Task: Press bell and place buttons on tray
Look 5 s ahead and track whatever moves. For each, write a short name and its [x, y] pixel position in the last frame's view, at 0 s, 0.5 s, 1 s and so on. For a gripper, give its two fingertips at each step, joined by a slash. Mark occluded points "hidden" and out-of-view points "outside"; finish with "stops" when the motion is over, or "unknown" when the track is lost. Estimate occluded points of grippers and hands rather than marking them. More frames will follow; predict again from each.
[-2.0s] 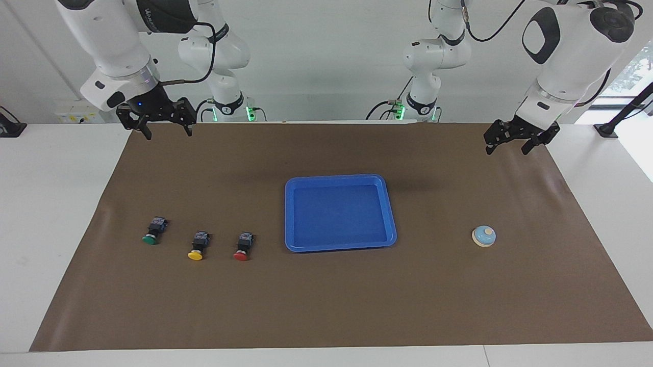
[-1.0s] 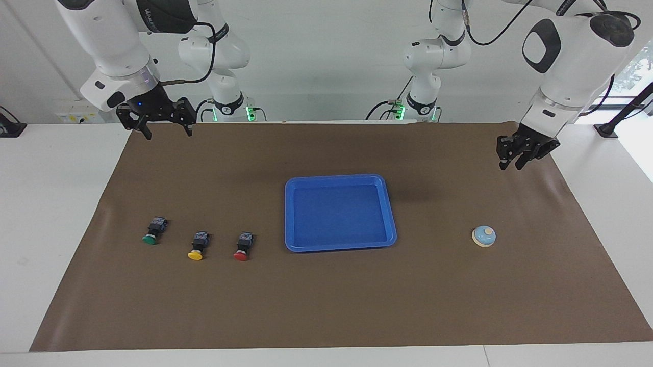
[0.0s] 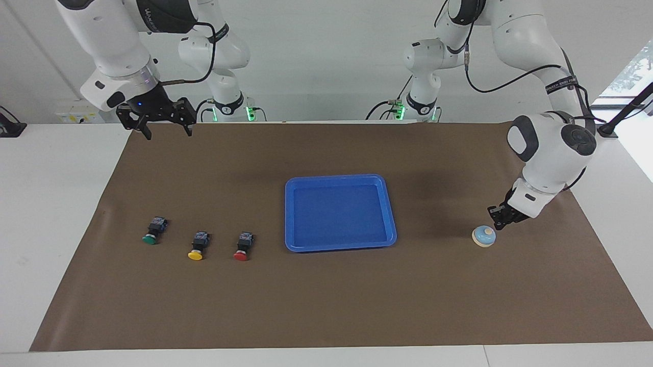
robot's left gripper: [501, 227]/[502, 227] [493, 233]/[493, 233] [494, 229]/[494, 229] [501, 184]/[525, 182] [500, 144]/[533, 141] [502, 141]/[535, 138] [502, 140]/[535, 138] [495, 141]/[529, 139] stops

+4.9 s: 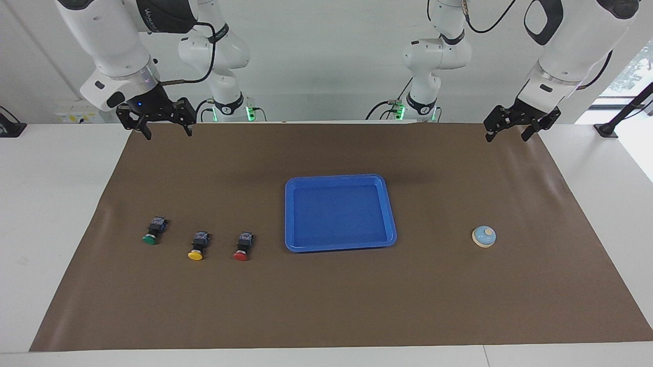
red push button: [243, 247] [243, 247] [243, 247] [243, 247] [243, 247] [243, 247] [243, 247] [244, 246] [256, 234] [311, 203] [314, 205]
robot's right gripper: [151, 136]/[189, 133] [153, 137]/[191, 134] [167, 161]/[203, 158] [203, 202]/[235, 201] [228, 232]/[257, 234] [230, 243]/[259, 246] [232, 242]/[259, 248] [241, 245]/[253, 247] [253, 230]/[266, 233] [307, 201]/[319, 203] [309, 204]/[321, 205]

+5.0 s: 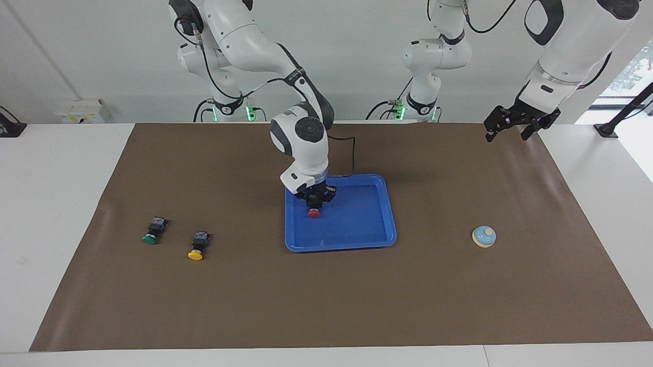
yellow push button: [198, 246] [198, 246] [198, 246] [198, 246] [198, 246] [198, 246] [198, 246] [196, 246] [206, 243] [262, 221] [322, 200]
robot's right gripper: [309, 205]/[321, 206] [303, 207]/[315, 208] [298, 204]/[318, 209] [255, 198]/[283, 207] [185, 212]/[214, 220] [184, 228]/[210, 236] [187, 236]/[213, 243] [195, 241]/[207, 244] [205, 237]/[217, 240] [258, 216]/[272, 218] [318, 195]/[331, 196]

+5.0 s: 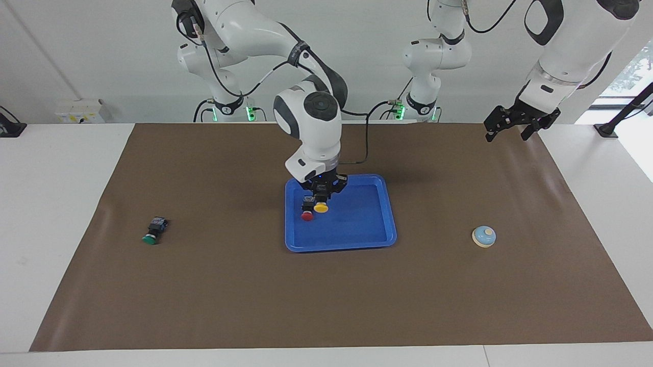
yellow push button: [321, 200] [339, 205] stops
green push button: [155, 230] [155, 230] [155, 230] [155, 230] [155, 230] [155, 230] [155, 230] [155, 230] [156, 230] [169, 229] [222, 218]
robot's right gripper: [316, 196]/[329, 197] [333, 202]/[345, 203] [328, 200]/[343, 202] [302, 195]/[329, 203] [216, 208]/[246, 216] [143, 216]/[173, 223] [137, 223]/[164, 229] [144, 224]/[171, 230] [154, 227]/[166, 229] [160, 226]/[172, 227] [217, 214]/[231, 215]

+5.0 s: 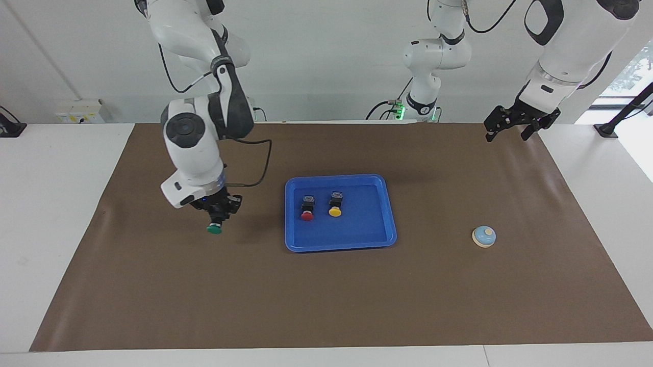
green push button: [217, 219] [309, 192] [349, 186] [356, 191] [363, 196] stops
robot's left gripper: [492, 138]/[525, 136] [492, 138]/[525, 136] [492, 138]/[525, 136] [492, 138]/[525, 136] [492, 138]/[525, 136] [492, 138]/[525, 136] [492, 138]/[525, 136] [492, 138]/[525, 136] [496, 152]/[520, 151] [500, 204]/[501, 204] [501, 224]/[502, 224]
robot's right gripper: [213, 214]/[226, 216] [302, 188]/[315, 190] [345, 184]/[357, 185] [358, 190]/[370, 190] [358, 193]/[370, 193] [349, 191]/[376, 192] [303, 198]/[333, 202] [220, 192]/[255, 193] [176, 170]/[213, 168] [155, 131]/[194, 130] [145, 131]/[183, 129]

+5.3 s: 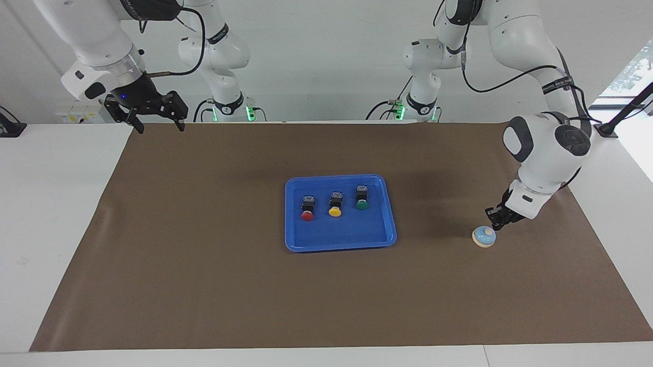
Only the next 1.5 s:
robot's left gripper: [499, 227]/[499, 227] [494, 232]/[494, 232] [494, 233]/[494, 233] [510, 201]/[511, 200]

